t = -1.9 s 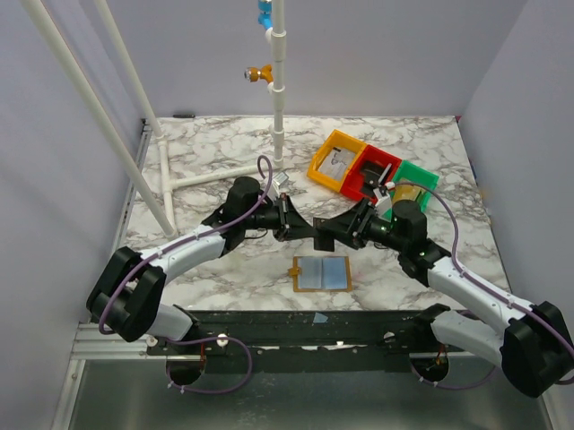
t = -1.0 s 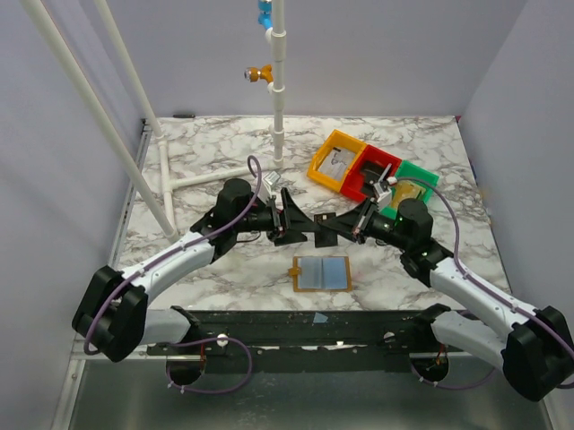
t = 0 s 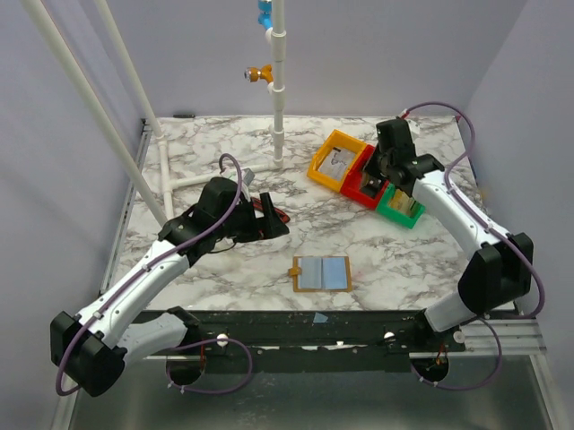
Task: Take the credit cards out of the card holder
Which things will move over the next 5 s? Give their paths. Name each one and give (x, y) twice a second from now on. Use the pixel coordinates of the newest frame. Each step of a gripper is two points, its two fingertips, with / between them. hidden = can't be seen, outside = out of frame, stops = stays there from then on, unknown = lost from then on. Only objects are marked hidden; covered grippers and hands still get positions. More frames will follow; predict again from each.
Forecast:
robot's left gripper: (264, 233)/(288, 230) (261, 232)/(286, 228) (258, 235)/(283, 230) (259, 233)/(284, 228) (259, 233)/(285, 228) (259, 233)/(285, 227) (261, 238)/(286, 233) (265, 253)/(291, 248) (265, 256)/(291, 249) (264, 256)/(289, 250) (265, 260)/(287, 253)
robot's right gripper: (369, 167)/(369, 167) (371, 158)/(371, 158) (378, 169)/(378, 169) (376, 166)/(385, 169) (367, 150)/(394, 159) (369, 144)/(398, 155) (365, 169)/(393, 181) (325, 226)/(353, 231) (313, 267)/(330, 266) (311, 272)/(311, 272) (305, 276)/(305, 276)

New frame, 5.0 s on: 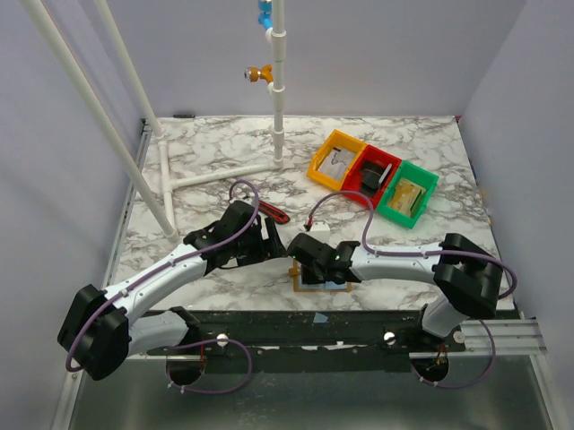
robot's left gripper: (264, 260)/(287, 253) (266, 261)/(288, 255) (292, 264)/(293, 264) (307, 269)/(307, 269) (307, 272)/(307, 272) (306, 272)/(306, 272) (306, 271)/(306, 271) (306, 273)/(306, 273) (301, 278)/(301, 278) (304, 278)/(304, 278) (310, 277)/(310, 277)
robot's right gripper: (305, 276)/(305, 276) (310, 274)/(310, 274) (317, 274)/(317, 274) (321, 275)/(321, 275) (326, 272)/(326, 272) (333, 269)/(333, 269) (331, 271)/(331, 271) (320, 270)/(320, 270) stops

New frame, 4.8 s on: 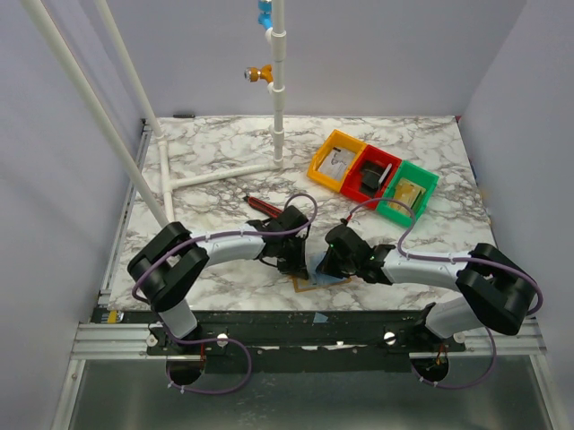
robot's left gripper: (308, 277)/(308, 277) (313, 274)/(313, 274) (321, 270)/(321, 270) (334, 277)/(334, 277) (338, 285)/(338, 285) (334, 281)/(334, 281) (313, 268)/(313, 268) (304, 274)/(304, 274) (305, 273)/(305, 273) (300, 268)/(300, 268) (303, 269)/(303, 269)
robot's right gripper: (319, 269)/(319, 269) (330, 267)/(331, 268) (347, 265)/(351, 266) (351, 259)/(356, 260) (350, 256)/(356, 258) (336, 255)/(341, 257) (323, 271)/(327, 273) (320, 271)/(324, 272) (319, 261)/(323, 263) stops

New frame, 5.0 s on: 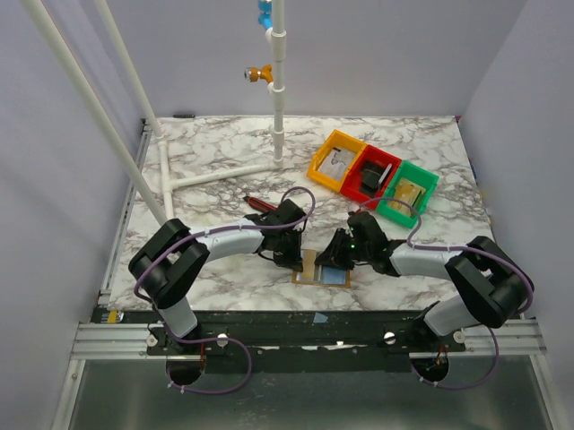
gold credit card: (311, 266) (315, 267) (319, 268) (319, 268) (319, 268) (320, 268) (323, 268) (327, 269) (332, 269) (336, 269) (335, 257)
robot's right gripper: (316, 261)/(320, 263) (322, 262)/(325, 264) (327, 264)/(329, 267) (329, 267)/(330, 269) (329, 268)/(329, 268) (330, 267)/(330, 267) (333, 268)/(333, 268) (337, 268)/(337, 268) (342, 270)/(342, 270) (346, 267)/(346, 267) (346, 259)/(346, 259)

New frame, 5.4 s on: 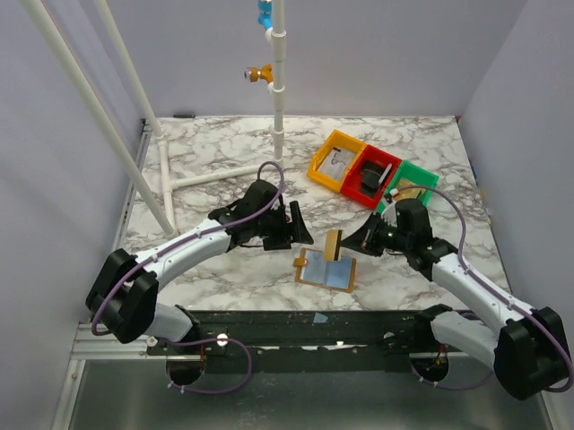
gold credit card: (333, 245) (322, 236) (317, 230) (322, 228) (328, 221) (335, 212) (376, 205) (386, 202) (396, 199) (406, 196) (406, 195)
robot's left gripper: (292, 246)/(312, 241) (304, 237)/(317, 231) (317, 230)/(317, 230) (321, 230)/(321, 230) (324, 228)/(324, 227) (298, 241)/(315, 232) (274, 242)/(298, 239) (271, 244)/(295, 243) stops
robot's right gripper: (342, 243)/(342, 243) (330, 231)/(330, 231) (327, 226)/(327, 227) (325, 218)/(327, 223) (326, 219)/(326, 219) (338, 205)/(338, 205) (383, 199)/(383, 199) (411, 182)/(411, 182) (419, 185)/(419, 185) (426, 188)/(426, 188) (417, 184)/(431, 191)

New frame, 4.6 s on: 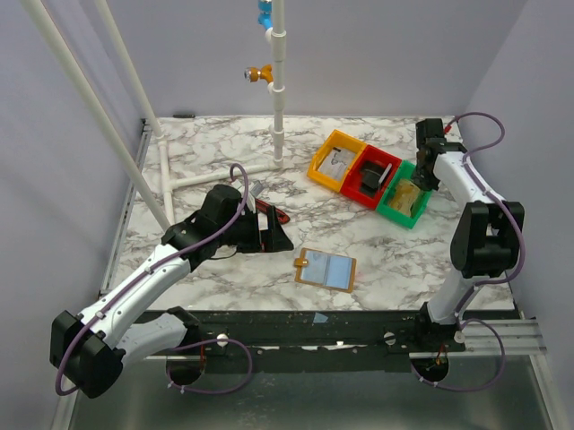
tan card holder with blue sleeves: (326, 270) (326, 270) (326, 270) (326, 270) (321, 269) (315, 267) stops
robot's left gripper: (269, 247)/(293, 246) (269, 248)/(294, 246) (272, 249)/(296, 246) (279, 252)/(302, 247) (281, 252)/(303, 248) (279, 256)/(297, 252) (298, 263)/(298, 263) (296, 268)/(296, 268) (297, 269)/(297, 269) (304, 268)/(304, 268) (306, 267)/(306, 267)
robot's right gripper: (424, 188)/(426, 189) (416, 181)/(431, 189) (383, 196)/(402, 205) (345, 258)/(363, 265) (342, 270)/(355, 276) (332, 252)/(343, 256) (336, 248)/(347, 251) (329, 253)/(340, 256) (328, 257)/(336, 260) (327, 257)/(335, 259) (313, 262)/(321, 263)

